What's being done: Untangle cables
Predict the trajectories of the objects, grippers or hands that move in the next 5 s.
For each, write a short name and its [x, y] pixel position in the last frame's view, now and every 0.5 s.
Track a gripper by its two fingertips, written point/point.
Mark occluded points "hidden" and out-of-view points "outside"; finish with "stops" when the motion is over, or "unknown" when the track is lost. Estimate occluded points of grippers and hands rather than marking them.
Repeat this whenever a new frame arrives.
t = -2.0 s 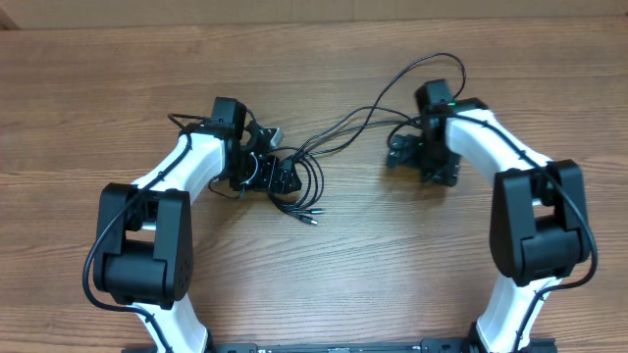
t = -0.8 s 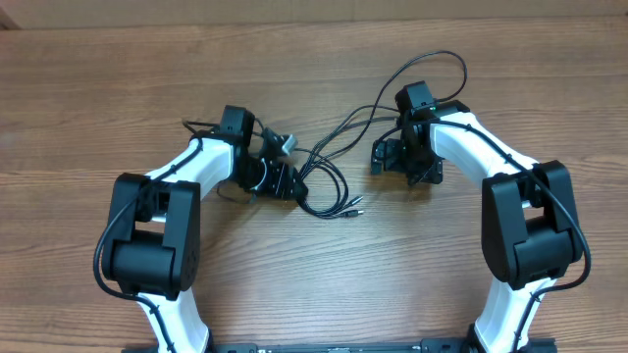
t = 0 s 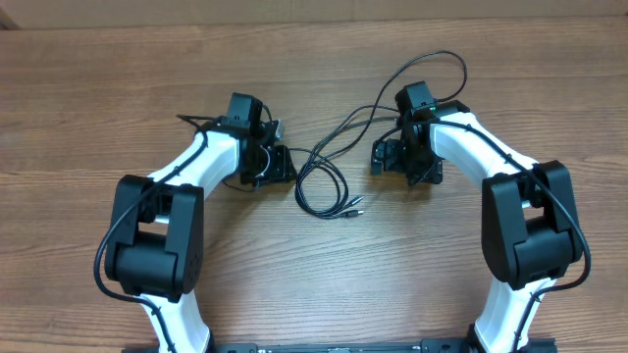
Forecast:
black cable with silver plug: [371, 135] [372, 135] [372, 135] [372, 135] [372, 135] [372, 135] [368, 135] [363, 135] [362, 135] [357, 136] [352, 137]
black usb cable: [355, 160] [357, 160] [357, 160] [357, 160] [357, 160] [357, 160] [353, 160] [348, 160] [347, 160] [341, 158] [335, 157]
black usb cable: [349, 156] [351, 155] [351, 155] [351, 155] [351, 155] [351, 155] [346, 155] [341, 155] [340, 155] [333, 155] [326, 154]
robot's left gripper: [280, 177]/[294, 175] [284, 179]/[302, 179] [282, 177]/[300, 177] [286, 178]/[303, 178] [289, 174]/[307, 173] [285, 177]/[303, 176] [276, 177]/[293, 177] [268, 176]/[285, 176] [268, 176]/[285, 177] [263, 178]/[284, 179] [250, 176]/[272, 178]
robot's right gripper: [374, 174]/[415, 180] [374, 174]/[415, 180] [374, 174]/[415, 180] [374, 174]/[415, 180] [374, 174]/[415, 180] [374, 174]/[415, 180] [374, 174]/[415, 180] [332, 194]/[366, 198] [319, 189]/[360, 189] [328, 186]/[371, 185] [338, 181]/[380, 182]

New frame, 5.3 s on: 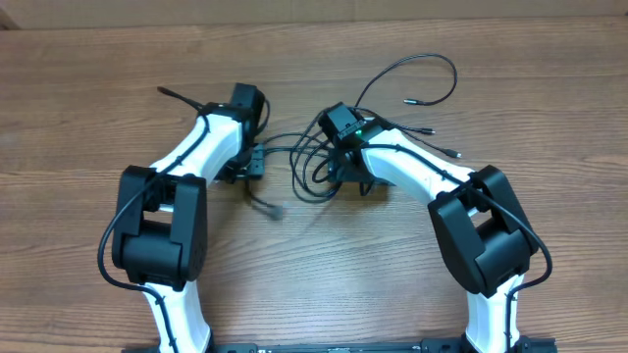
black cable with silver plug: [349, 137] [349, 137] [348, 137] [349, 141] [350, 146] [351, 150] [351, 151] [351, 151] [351, 151] [349, 151] [348, 146]
black usb cable: [332, 156] [331, 156] [331, 156] [332, 160] [334, 165] [335, 170] [337, 172] [338, 173] [338, 173] [335, 173] [335, 166]
black usb cable: [322, 154] [321, 154] [321, 154] [323, 159] [327, 165] [330, 171] [332, 174] [333, 175] [333, 175] [329, 174] [329, 167]
robot's left gripper: [224, 176]/[248, 175] [221, 176]/[246, 174] [223, 175]/[251, 172] [223, 174]/[255, 171] [229, 169]/[270, 164] [240, 174]/[281, 172] [198, 175]/[243, 165] [170, 201]/[213, 183] [156, 211]/[194, 186] [152, 216]/[186, 186] [152, 216]/[187, 187]
robot's right gripper: [347, 175]/[390, 177] [349, 174]/[392, 176] [356, 175]/[388, 176] [358, 202]/[395, 200] [362, 224]/[384, 222] [360, 224]/[383, 221] [338, 212]/[379, 207] [298, 204]/[336, 197] [254, 204]/[290, 194] [236, 190]/[273, 182] [254, 156]/[293, 150]

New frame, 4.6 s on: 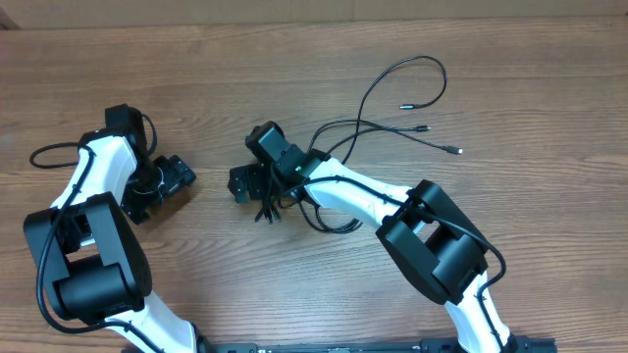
black usb cable: [329, 174] [330, 165] [332, 165] [335, 165] [335, 165] [337, 167] [342, 173] stops
robot's left gripper: [152, 216]/[187, 187] [152, 216]/[187, 186] [156, 216]/[190, 185] [156, 216]/[190, 185] [158, 215]/[192, 184] [158, 215]/[192, 184] [159, 215]/[192, 184] [159, 215]/[192, 184] [159, 215]/[192, 184] [159, 215]/[193, 184] [164, 212]/[196, 183]
robot's right gripper: [236, 187]/[275, 177] [259, 149]/[299, 144] [296, 154]/[339, 151] [319, 198]/[357, 182] [326, 217]/[346, 193] [334, 222]/[339, 211] [339, 234]/[340, 234] [338, 238]/[338, 237] [345, 244]/[349, 237] [314, 193]/[314, 193] [341, 158]/[350, 155]

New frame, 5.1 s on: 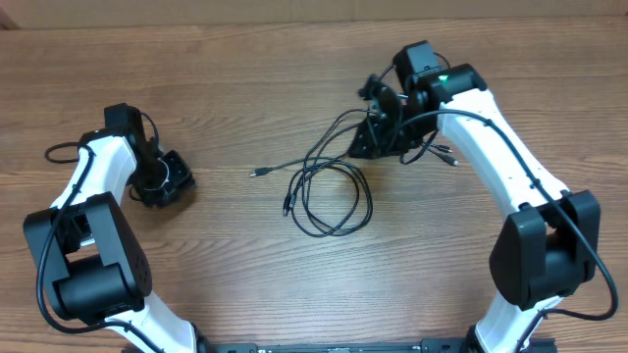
robot's left gripper: [180, 199]/[195, 186] [252, 180]/[267, 177] [311, 141]/[329, 143] [339, 185]/[347, 187] [347, 196]/[352, 197] [360, 191]/[378, 194] [354, 196]/[378, 204] [380, 212]/[380, 212] [358, 215]/[359, 216] [371, 232]/[374, 235] [351, 217]/[356, 221]
robot's right gripper: [354, 154]/[366, 152] [437, 125]/[472, 141] [492, 117]/[524, 146] stops

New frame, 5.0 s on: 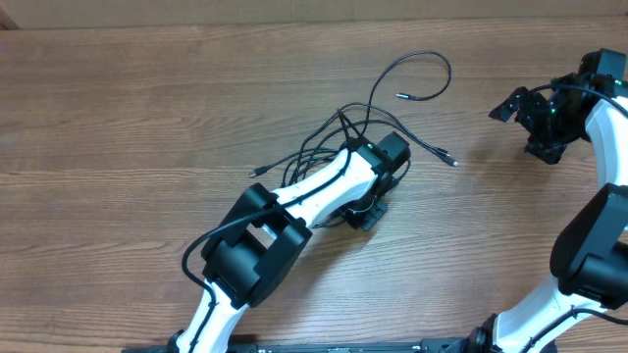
robot's left gripper: [351, 217]/[356, 221] [347, 209]/[351, 212] [341, 200]/[351, 205] [355, 208]/[355, 208] [367, 208]/[367, 208] [384, 183]/[384, 183] [355, 207]/[359, 209] [370, 218]/[389, 232] [383, 224]/[383, 224] [372, 227]/[372, 227] [371, 230]/[378, 236]
robot's right gripper: [492, 116]/[524, 146] [492, 116]/[524, 146] [492, 116]/[524, 146] [492, 116]/[524, 146] [492, 116]/[524, 146] [492, 116]/[524, 146] [490, 107]/[520, 136] [488, 122]/[511, 145] [474, 154]/[480, 162] [403, 189]/[408, 203] [387, 194]/[395, 210]

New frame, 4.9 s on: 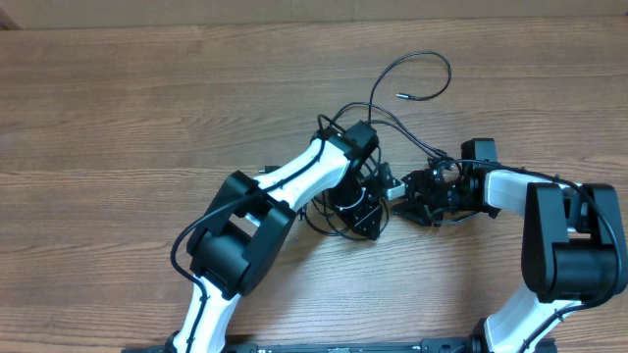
black cable with silver plug: [363, 154] [363, 154] [360, 151] [348, 135] [334, 117] [325, 105] [325, 103] [332, 107] [350, 116] stops
black usb cable: [347, 174] [347, 174] [344, 169] [326, 154] [304, 136] [290, 125] [288, 123] [297, 128] [319, 141] [323, 145] [323, 145]
black usb cable: [348, 169] [348, 169] [344, 165] [325, 147] [302, 125] [288, 112] [287, 108] [295, 113] [314, 124] stops
robot's left gripper: [373, 233]/[377, 237] [392, 218]/[398, 223] [366, 221]/[375, 226] [318, 170]/[328, 173] [262, 152]/[274, 151] [276, 131]/[289, 132] [279, 121]/[290, 123] [302, 151]/[303, 151] [364, 158]/[364, 158] [359, 151]/[359, 151] [333, 160]/[344, 161]
robot's right gripper: [385, 195]/[393, 210] [418, 187]/[425, 215] [433, 179]/[438, 212] [427, 178]/[434, 210] [409, 174]/[421, 204] [407, 173]/[419, 202] [407, 173]/[419, 202] [406, 173]/[419, 202] [399, 187]/[406, 202] [360, 177]/[369, 185] [360, 179]/[371, 195]

